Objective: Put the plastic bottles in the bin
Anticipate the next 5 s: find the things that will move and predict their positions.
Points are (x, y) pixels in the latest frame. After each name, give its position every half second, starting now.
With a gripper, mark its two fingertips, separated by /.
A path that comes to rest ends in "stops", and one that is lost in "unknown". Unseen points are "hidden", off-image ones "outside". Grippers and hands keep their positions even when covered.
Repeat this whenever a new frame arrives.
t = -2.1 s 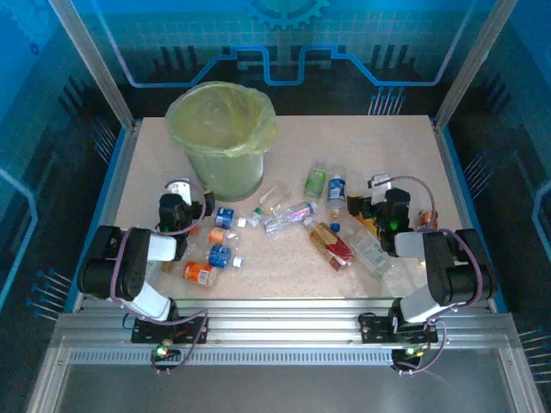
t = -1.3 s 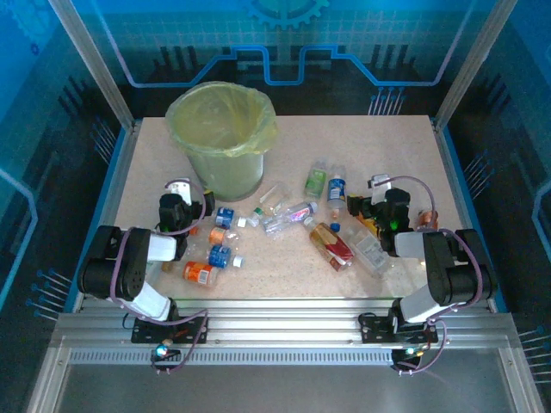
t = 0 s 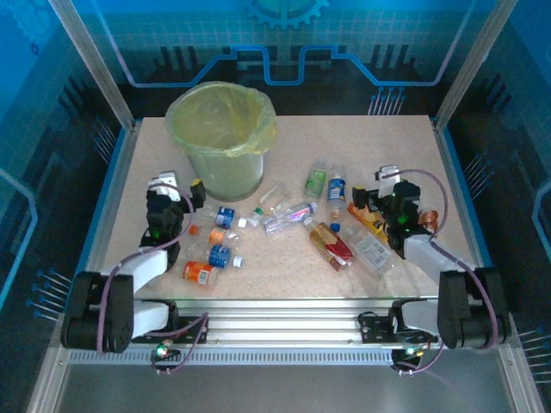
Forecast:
clear bottle with white and green label: (155, 260) (155, 260) (155, 260) (155, 260) (155, 260) (155, 260) (155, 259) (141, 245) (123, 209) (132, 163) (198, 80)
robot's left gripper: (167, 186)/(193, 175) (150, 190)/(173, 169) (148, 237)/(171, 213) (149, 225)/(178, 211) (143, 236)/(173, 226) (147, 244)/(176, 238) (153, 248)/(172, 245) (140, 231)/(152, 230) (114, 191)/(127, 187) (116, 141)/(129, 132) (181, 58)/(192, 51)
robot's right gripper: (361, 183)/(392, 180) (376, 183)/(408, 186) (384, 189)/(417, 197) (390, 191)/(424, 200) (395, 190)/(430, 199) (397, 190)/(433, 199) (401, 191)/(436, 201) (403, 193)/(439, 204) (400, 193)/(435, 204) (398, 192)/(432, 203) (393, 190)/(427, 202)

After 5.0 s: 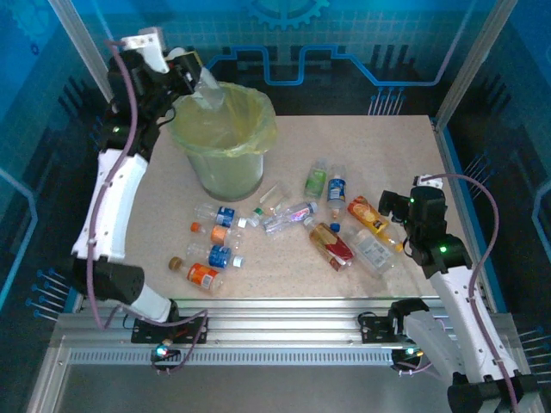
clear bottle with white and green label: (198, 80) (231, 102) (227, 124) (226, 135) (228, 144) (232, 151) stops
robot's left gripper: (183, 57)/(193, 51) (222, 81)/(233, 76) (224, 111)/(234, 107) (226, 123)/(238, 119) (216, 107)/(242, 98) (181, 92)/(210, 76) (165, 213)/(182, 183) (177, 274)/(184, 243) (191, 288)/(198, 261) (197, 287)/(202, 263) (197, 292)/(202, 269)
robot's right gripper: (393, 190)/(427, 202) (389, 192)/(422, 204) (386, 197)/(419, 208) (386, 197)/(418, 209) (385, 197)/(418, 208) (385, 198)/(417, 208) (388, 194)/(421, 206) (388, 196)/(422, 206) (391, 196)/(424, 207) stops

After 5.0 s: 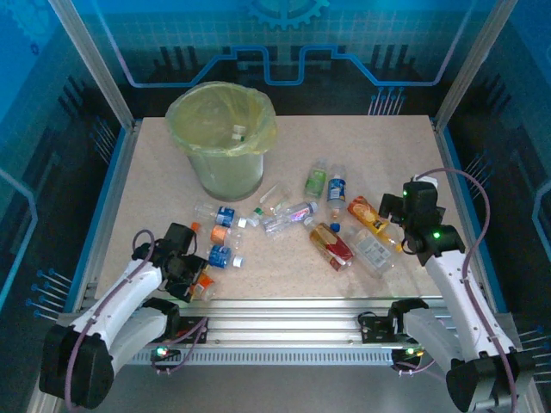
orange-label bottle with gold cap: (194, 278) (182, 263) (161, 203) (168, 111) (189, 82) (211, 91) (223, 122) hidden hidden hidden hidden
robot's left gripper: (197, 293)/(202, 270) (188, 275)/(190, 257) (159, 210)/(162, 191) (169, 118)/(175, 101) (206, 82)/(216, 70) (211, 99)/(223, 90) (221, 131)/(235, 124) (216, 134)/(236, 125) (211, 119)/(237, 105) (189, 120)/(213, 100) (169, 196)/(182, 167)
robot's right gripper: (394, 197)/(427, 208) (395, 197)/(428, 209) (394, 197)/(427, 209) (392, 195)/(425, 207) (388, 194)/(420, 209) (384, 194)/(415, 209) (382, 195)/(412, 210) (381, 199)/(411, 214) (381, 199)/(411, 214) (381, 199)/(412, 212) (381, 195)/(412, 208)

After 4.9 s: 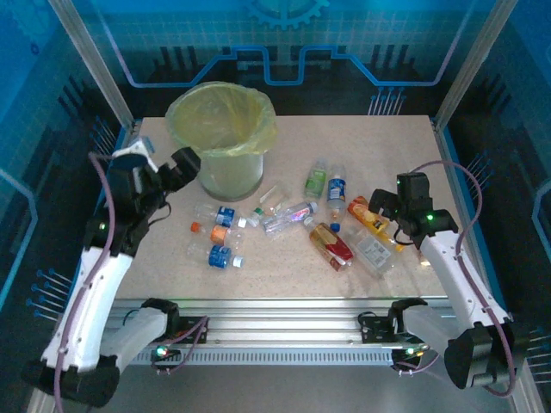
blue-label bottle with white cap: (214, 256) (214, 256) (214, 256) (214, 256) (214, 257) (209, 264) (198, 253) (183, 207) (174, 146) (191, 92) (214, 96)
robot's left gripper: (170, 175)/(187, 149) (179, 246)/(186, 214) (193, 273)/(197, 241) (200, 266)/(205, 237) (200, 270)/(205, 244) (201, 273)/(205, 252) (194, 259)/(199, 240) (164, 212)/(172, 194) (150, 150)/(161, 134) (180, 73)/(195, 62) (216, 83)/(231, 76)

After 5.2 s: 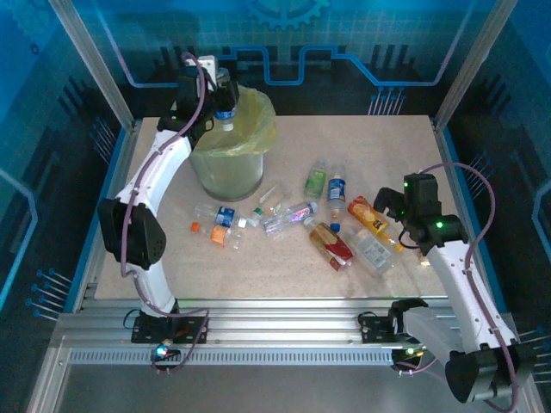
blue-label bottle with white cap: (224, 98) (219, 118) (220, 127) hidden hidden hidden hidden hidden hidden hidden hidden
bottle with red and gold label: (330, 245) (330, 245) (330, 245) (330, 245) (330, 245) (330, 245) (329, 245) (327, 246) (325, 246) (324, 238) (324, 228)
robot's left gripper: (215, 88)/(230, 81) (212, 109)/(227, 103) (210, 117)/(229, 109) (205, 120)/(232, 108) (195, 118)/(219, 99) (188, 134)/(208, 113) (190, 138)/(210, 116) stops
robot's right gripper: (387, 193)/(418, 209) (382, 192)/(413, 207) (377, 193)/(408, 206) (365, 209)/(394, 214) (338, 241)/(365, 237) (327, 246)/(353, 239) (323, 251)/(347, 242) (317, 256)/(342, 246) (316, 260)/(341, 251) (317, 259)/(335, 252) (318, 241)/(336, 235)

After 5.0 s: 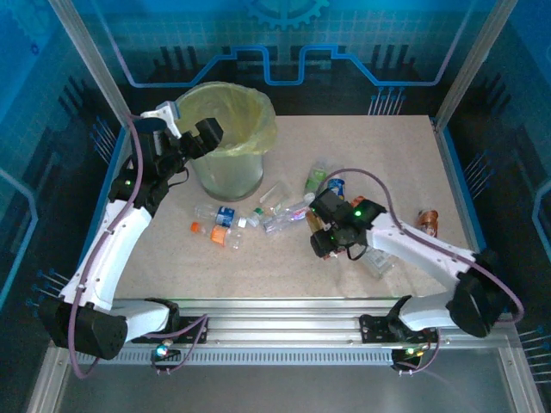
bottle with red and gold label: (324, 228) (313, 186) (302, 173) (296, 173) (294, 169) (251, 123) (236, 115) (230, 120) (224, 124) (229, 131) (234, 138)
robot's left gripper: (194, 139)/(213, 118) (226, 140)/(241, 123) (277, 143)/(291, 138) (295, 140)/(303, 138) (296, 136)/(300, 136) (241, 85)/(247, 83) (194, 44)/(202, 41) (212, 76)/(220, 74) (216, 87)/(224, 85) (217, 101)/(233, 98) (209, 105)/(238, 97)
robot's right gripper: (318, 242)/(336, 235) (305, 197)/(323, 190) (289, 188)/(305, 179) (285, 191)/(301, 181) (279, 191)/(304, 176) (293, 188)/(322, 174) (326, 178)/(359, 177) (378, 187)/(410, 202) (416, 210)/(442, 234) (437, 218)/(463, 244) (428, 226)/(452, 250)

